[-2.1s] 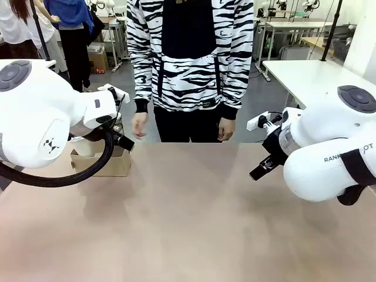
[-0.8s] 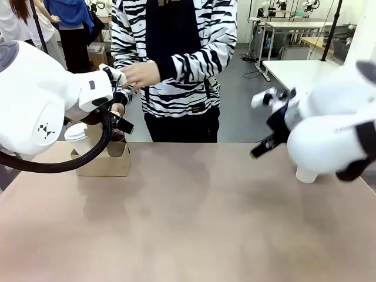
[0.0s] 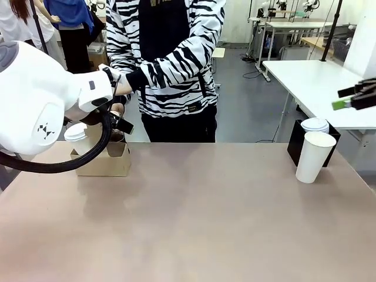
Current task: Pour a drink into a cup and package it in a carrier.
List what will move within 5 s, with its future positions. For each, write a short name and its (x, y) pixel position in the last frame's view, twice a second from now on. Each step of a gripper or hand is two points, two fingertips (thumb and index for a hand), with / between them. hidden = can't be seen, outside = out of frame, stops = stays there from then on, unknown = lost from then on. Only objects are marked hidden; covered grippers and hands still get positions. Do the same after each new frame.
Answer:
glass French press: (113, 130) (113, 130) (113, 130) (113, 130) (115, 131) (125, 126) (137, 99) (140, 74) (145, 70) (149, 65) (153, 61)
hand on the left: (113, 112)/(109, 116) (113, 112)/(109, 116) (113, 112)/(109, 116) (113, 112)/(109, 116) outside outside (127, 82)/(126, 88) (129, 56)/(129, 63) (133, 51)/(134, 59) (137, 46)/(138, 54) (142, 41)/(143, 50)
hand on the right: (107, 93)/(99, 89) (107, 97)/(99, 94) (108, 101)/(99, 98) (108, 105)/(100, 105) (110, 111)/(104, 114) (117, 103)/(114, 107) (132, 76)/(126, 78) (132, 47)/(124, 46) (139, 42)/(130, 39) (146, 36)/(136, 32) (153, 31)/(142, 25)
robot's right gripper: (338, 95)/(333, 105) (332, 97)/(326, 107) (350, 106)/(348, 114) (361, 136)/(364, 147) (355, 147)/(356, 159) (345, 147)/(345, 159) (333, 151)/(331, 164) (321, 155)/(318, 167) (314, 154)/(310, 164) (306, 151)/(301, 161) (303, 152)/(298, 160)

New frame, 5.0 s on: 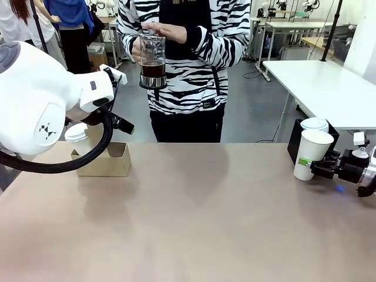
white paper cup: (311, 154) (302, 143) (281, 132) (248, 127) (234, 130) (233, 131) stops
glass French press: (153, 61) (154, 62) (159, 64) (172, 67) (187, 75) (196, 88) (206, 100) (207, 103) (208, 102) (210, 101) (207, 105)
hand on the left: (142, 41)/(143, 50) (143, 42)/(144, 51) (148, 43)/(149, 53) (161, 45)/(161, 56) (178, 55)/(176, 65) (192, 67)/(189, 77) (206, 79)/(202, 89) (212, 80)/(207, 90) (216, 79)/(211, 89) (220, 78)/(214, 88) (209, 84)/(205, 93)
hand on the right: (153, 31)/(142, 25) (155, 33)/(144, 29) (162, 35)/(151, 31) (177, 39)/(168, 34) (192, 48)/(185, 46) (201, 59)/(202, 63) (210, 69)/(219, 79) (212, 73)/(226, 86) (216, 74)/(230, 89) (220, 75)/(235, 92) (209, 73)/(222, 87)
robot's right gripper: (303, 152)/(298, 160) (302, 150)/(297, 158) (273, 128)/(267, 136) (240, 125)/(231, 131) (228, 131)/(218, 136) stops

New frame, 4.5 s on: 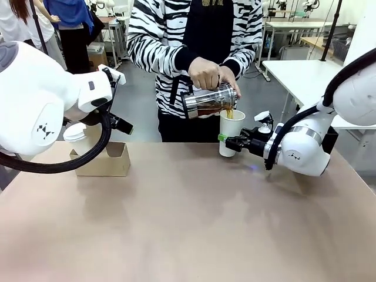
white plastic lid: hidden hidden hidden hidden hidden hidden hidden hidden hidden (297, 106) (268, 110)
glass French press: (210, 101) (207, 105) (193, 108) (156, 110) (115, 123) (107, 128) stops
hand on the left: (220, 78)/(214, 88) (209, 84)/(205, 93) (189, 87)/(186, 97) (149, 90)/(147, 98) (116, 100)/(114, 106) outside (118, 117)/(114, 122) (136, 139)/(132, 143) (161, 138)/(158, 143) (187, 137)/(186, 143) (202, 142)/(202, 149)
hand on the right: (220, 75)/(235, 92) (209, 73)/(222, 87) (191, 74)/(197, 83) (157, 82)/(150, 85) (119, 95)/(113, 102) (115, 101)/(110, 107) (142, 106)/(138, 112) (214, 125)/(217, 133) (252, 118)/(259, 121) (286, 108)/(302, 106) (258, 108)/(273, 114)

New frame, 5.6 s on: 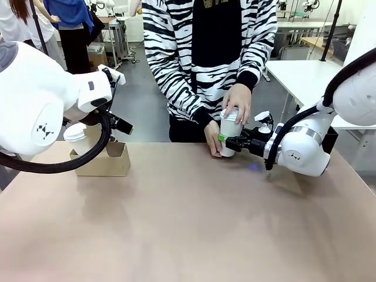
white paper cup: (230, 133) (231, 133) (231, 134) (231, 133) (231, 133) (231, 133) (241, 116) (266, 72) (280, 38) stops
white plastic lid: (232, 115) (233, 116) (234, 116) (235, 116) (235, 116) (235, 116) (245, 97) (271, 48) (288, 6) stops
glass French press: (106, 129) (106, 129) (106, 129) (106, 129) (106, 129) (106, 129) (127, 126) (180, 118) (284, 93) (303, 72) (316, 59)
hand on the left: (221, 148)/(222, 156) (221, 149)/(222, 157) (221, 150)/(223, 157) (213, 147)/(212, 153) (179, 141)/(176, 145) (134, 128)/(131, 131) (135, 107)/(130, 110) (185, 94)/(179, 99) (274, 84)/(273, 91) (295, 67)/(293, 74) (309, 57)/(307, 64)
hand on the right: (224, 109)/(237, 123) (223, 112)/(236, 124) (221, 114)/(233, 124) (227, 108)/(234, 115) (234, 108)/(241, 115) (232, 122)/(235, 129) (237, 117)/(239, 124) (240, 106)/(240, 111) outside outside outside
robot's right gripper: (228, 131)/(219, 137) (229, 132)/(220, 137) (229, 131)/(219, 137) (228, 132)/(219, 138) (228, 132)/(219, 137) (228, 132)/(219, 137) (230, 128)/(221, 134) (261, 72)/(251, 78) (270, 37)/(262, 42) stops

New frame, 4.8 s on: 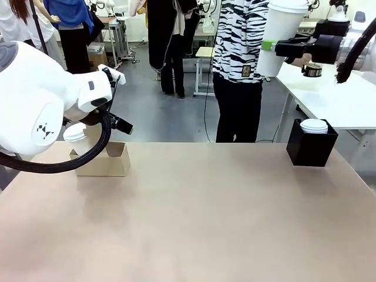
glass French press: (314, 59) (324, 62) (334, 67) (337, 66) stops
brown cardboard cup carrier: (100, 154) (100, 154) (100, 154) (100, 154) (100, 154) (100, 154) (99, 154) (99, 154) (114, 149) (140, 139) (180, 161)
white lidded paper cup: (82, 144) (82, 144) (82, 144) (82, 144) (82, 144) (82, 144) (81, 144) (81, 143) (96, 137) (120, 127) (162, 149)
hand on the left: (308, 57)/(305, 63) (317, 61)/(315, 67) (325, 66)/(323, 72) (321, 67)/(319, 73) (254, 78)/(251, 82) (214, 84)/(211, 87) (192, 84)/(190, 87) (188, 83)/(185, 86) (180, 86)/(178, 90) (165, 93)/(162, 97) outside
hand on the right: outside outside outside outside outside (254, 79)/(255, 83) (245, 82)/(246, 86) (241, 86)/(241, 91) (234, 87)/(235, 92) (225, 86)/(224, 90) (224, 98)/(224, 102)
robot's left gripper: (132, 131)/(109, 120) (128, 129)/(105, 117) (111, 90)/(83, 79) (98, 100)/(70, 92) (101, 120)/(74, 114) (93, 124)/(89, 124) (96, 123)/(88, 122) (92, 123)/(91, 123) (92, 115)/(92, 115) (124, 96)/(123, 96) (189, 126)/(188, 126)

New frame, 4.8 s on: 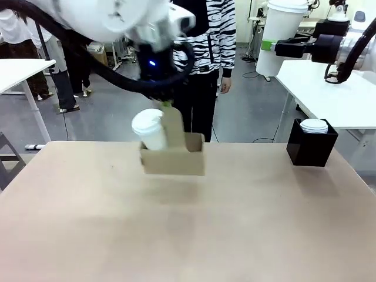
white paper cup: (280, 37) (280, 37) (280, 37) (280, 37) (276, 38) (245, 51) (218, 72) (211, 95) (213, 115) (220, 120) (226, 125)
white plastic lid: (288, 5) (288, 5) (288, 5) (288, 5) (285, 5) (254, 20) (225, 43) (217, 66) (220, 87) (230, 95) (239, 101)
brown cardboard cup carrier: (173, 148) (192, 181) (192, 183) (193, 186) (193, 186) (193, 186) (193, 186) (193, 186) stops
white lidded paper cup: (153, 136) (177, 168) (177, 170) (178, 173) (178, 174) (177, 175) (177, 175) (177, 175) (175, 177) (174, 179) (173, 180)
hand on the left: outside (169, 103)/(167, 107) (161, 116)/(159, 120) (152, 128)/(151, 133) (148, 135)/(146, 140) (146, 138)/(144, 143) (157, 138)/(155, 144) (168, 139)/(164, 144) (165, 139)/(161, 145) stops
hand on the right: (222, 89)/(222, 93) (227, 110)/(226, 115) (225, 113)/(224, 119) (222, 117)/(221, 122) (219, 122)/(218, 127) (218, 126)/(218, 130) (229, 132)/(228, 137) (241, 137)/(239, 142) (243, 139)/(241, 143) outside outside
robot's left gripper: (168, 108)/(167, 108) (195, 142)/(194, 142) (196, 149)/(195, 149) (197, 150)/(196, 150) (208, 144)/(183, 141) (185, 112)/(160, 110) (137, 115)/(118, 103) (137, 117)/(119, 105) (107, 125)/(94, 110) (88, 124)/(82, 105) (93, 125)/(85, 107)
robot's right gripper: (271, 39)/(262, 44) (271, 39)/(263, 44) (271, 39)/(263, 44) (271, 39)/(263, 44) (271, 39)/(263, 44) (233, 51)/(230, 59) (195, 85)/(203, 98) (195, 87)/(204, 100) (196, 116)/(207, 129) (199, 127)/(210, 140) (213, 126)/(223, 140)

